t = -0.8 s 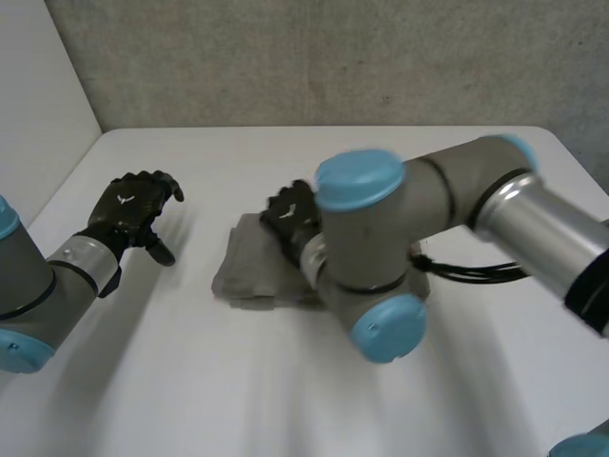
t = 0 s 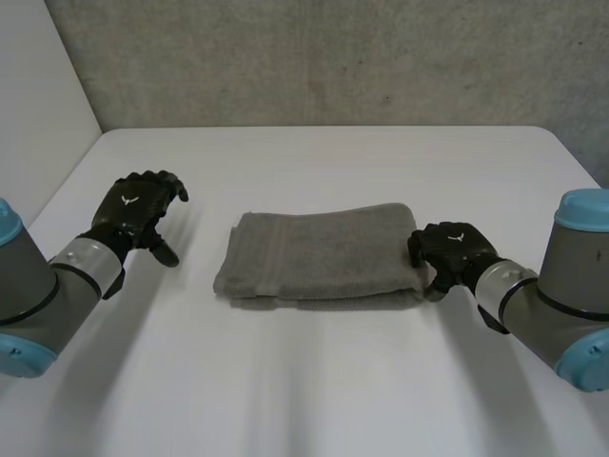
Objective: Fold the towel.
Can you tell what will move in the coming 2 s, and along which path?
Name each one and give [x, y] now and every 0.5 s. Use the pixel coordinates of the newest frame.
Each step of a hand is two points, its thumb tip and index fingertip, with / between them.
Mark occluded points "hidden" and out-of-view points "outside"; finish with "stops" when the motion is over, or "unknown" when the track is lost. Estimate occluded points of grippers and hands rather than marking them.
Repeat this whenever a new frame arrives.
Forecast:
gray towel: [322, 258] [324, 258] [312, 262] [310, 271] [317, 280]
left robot hand: [175, 263]/[186, 199] [178, 265]/[188, 200] [204, 201]/[211, 124] [244, 213]/[251, 137] [274, 286]/[278, 220]
right robot hand: [429, 297]/[416, 265] [419, 288]/[408, 265] [306, 301]/[292, 279] [320, 303]/[295, 250] [362, 308]/[333, 238]

